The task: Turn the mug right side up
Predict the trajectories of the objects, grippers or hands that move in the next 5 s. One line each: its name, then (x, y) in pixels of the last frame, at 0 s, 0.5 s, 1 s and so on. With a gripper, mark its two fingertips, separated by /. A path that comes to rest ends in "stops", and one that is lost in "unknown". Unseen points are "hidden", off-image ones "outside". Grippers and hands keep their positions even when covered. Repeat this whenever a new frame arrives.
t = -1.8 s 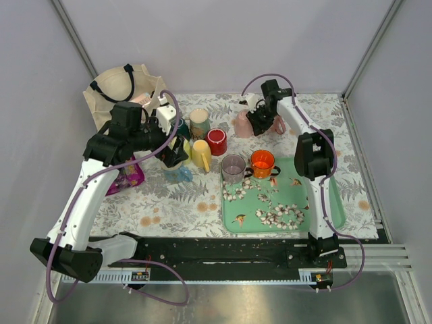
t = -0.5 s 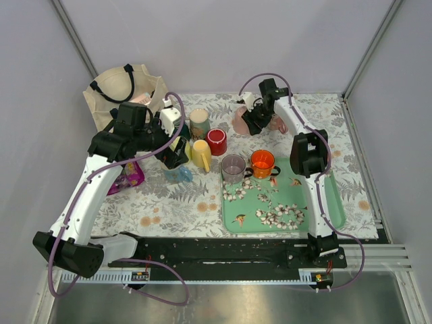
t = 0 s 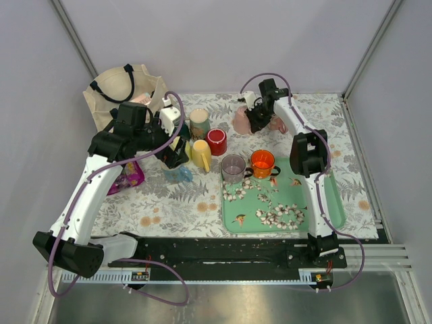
plain light pink mug: (243, 122) (238, 116) (234, 112) (229, 122) (226, 124) (225, 133) (219, 168) (223, 165) (223, 162) (225, 168) (268, 151)
robot's left gripper: (173, 142)/(188, 158) (172, 136)/(187, 156) (177, 123)/(191, 148) (204, 116)/(215, 140) (210, 115)/(215, 125) (214, 127)/(215, 129) (208, 160)/(209, 162) (213, 159)/(214, 161) (215, 156)/(216, 158) (212, 151)/(220, 159) (197, 127)/(214, 142)
robot's right gripper: (253, 132)/(254, 131) (247, 128)/(249, 127) (240, 130)/(240, 130) (230, 138)/(230, 139) (230, 141)/(230, 143) (238, 131)/(236, 142) (251, 130)/(260, 109) (244, 169)/(242, 151) (239, 167)/(238, 152) (236, 163)/(236, 159) (280, 154)/(281, 151)

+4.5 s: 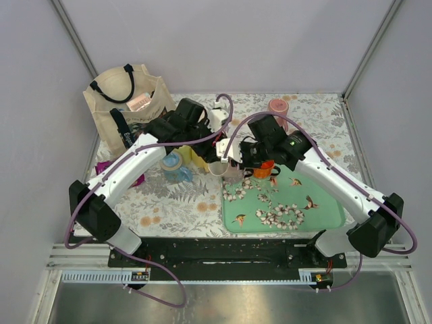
plain light pink mug: (225, 168) (272, 149) (292, 163) (294, 167) (293, 167) (293, 167) (294, 167) (297, 167) (294, 160) (285, 158) (286, 157)
robot's left gripper: (212, 148)/(222, 159) (196, 124)/(213, 139) (195, 121)/(212, 137) (192, 120)/(209, 137) (193, 121)/(210, 137) (194, 122)/(210, 138) (193, 126)/(210, 142) (195, 134)/(210, 150) (195, 135)/(210, 150) (195, 135)/(210, 150) (196, 129)/(210, 146)
robot's right gripper: (237, 164)/(237, 160) (285, 153)/(286, 150) (303, 168)/(305, 166) (301, 172)/(303, 170) (301, 180)/(304, 176) (301, 182)/(304, 178) (305, 179)/(307, 177) (307, 183)/(313, 174) (302, 170)/(306, 164) (292, 171)/(296, 164) (295, 148)/(305, 137)

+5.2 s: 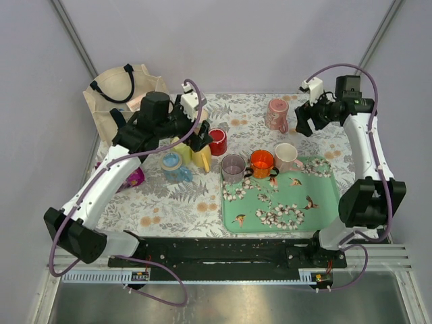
patterned dark pink mug: (277, 115) (277, 115) (276, 115) (273, 112) (275, 111) (270, 105) (257, 108) (253, 105) (252, 100) (254, 97) (255, 97)
robot's left gripper: (197, 121)/(213, 138) (205, 118)/(223, 133) (196, 119)/(214, 134) (189, 121)/(207, 136) (182, 108)/(201, 124) (191, 110)/(207, 129) (228, 120)/(242, 143) (240, 109)/(252, 132) (233, 97)/(247, 116) (239, 94)/(249, 110) (250, 97)/(251, 100)
robot's right gripper: (296, 130)/(310, 118) (285, 123)/(301, 115) (278, 122)/(290, 112) (281, 124)/(283, 122) (279, 114)/(282, 112) (274, 96)/(277, 95) (264, 100)/(266, 101) (260, 95)/(261, 97) (256, 97)/(257, 99) (257, 98)/(258, 100) (261, 96)/(262, 98)

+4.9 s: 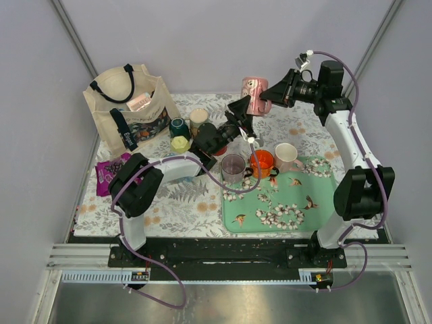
patterned dark pink mug: (256, 96) (249, 109) (221, 143) (223, 160) (242, 155) (283, 154) (318, 154) (317, 162) (317, 168) stops
robot's left gripper: (249, 96)/(253, 103) (242, 103)/(242, 105) (220, 130)/(221, 131) (225, 146)/(225, 147) (229, 132)/(230, 145) (217, 100)/(227, 124) (213, 100)/(226, 121) (207, 103)/(221, 123) (207, 105)/(220, 125) (204, 112)/(217, 131) (203, 113)/(216, 133)
robot's right gripper: (259, 96)/(260, 98) (259, 102)/(262, 107) (259, 139)/(265, 116) (245, 154)/(243, 137) (242, 148)/(241, 144) (299, 132)/(301, 129) (332, 158)/(336, 158) (329, 168)/(333, 167) (327, 171)/(331, 169) (323, 188)/(329, 185) (320, 184)/(328, 182)

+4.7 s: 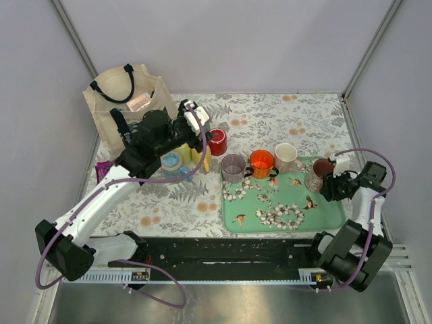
patterned dark pink mug: (319, 175) (318, 164) (315, 159) stops
blue butterfly mug: (175, 168) (175, 168) (175, 168) (175, 168) (175, 168) (175, 168) (175, 168) (175, 168) (175, 168) (181, 174) (189, 182)
robot's left gripper: (203, 113)/(217, 132) (203, 112)/(216, 132) (202, 113)/(216, 133) (202, 114)/(215, 134) (198, 118)/(211, 137) (187, 109)/(204, 121) (180, 109)/(199, 114) (180, 143)/(192, 159) (161, 147)/(179, 153) (167, 158)/(178, 158) (174, 177)/(185, 179)
robot's right gripper: (320, 191)/(329, 187) (323, 175)/(329, 173) (317, 165)/(323, 162) (320, 162)/(331, 154) (326, 171)/(336, 163) (333, 152)/(344, 144) (320, 147)/(338, 137) (287, 159)/(298, 146) (267, 178)/(273, 158) (263, 169)/(272, 153) (239, 177)/(245, 160)

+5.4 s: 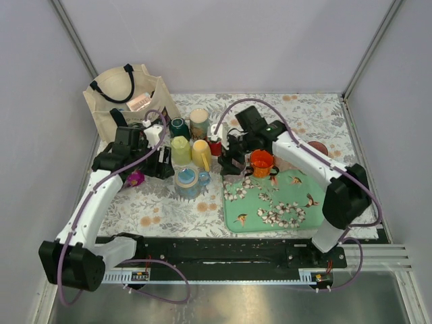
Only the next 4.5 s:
blue butterfly mug: (190, 182) (189, 183) (188, 184) (186, 184) (187, 167) (178, 153) (178, 146) (180, 144) (180, 161) (179, 187)
robot's left gripper: (159, 168)/(174, 173) (145, 171)/(160, 170) (142, 172)/(156, 167) (139, 171)/(153, 166) (132, 159)/(150, 165) (147, 151)/(161, 172) (162, 143)/(172, 162) (166, 134)/(168, 137) (166, 150)/(168, 153) (171, 174)/(172, 176)
robot's right gripper: (221, 174)/(221, 156) (212, 183)/(209, 167) (201, 191)/(200, 175) (201, 188)/(202, 186) (198, 178)/(198, 175) (189, 159)/(190, 159) (189, 157)/(189, 157) (189, 156)/(190, 158) (200, 145)/(201, 148) (221, 156)/(225, 131)

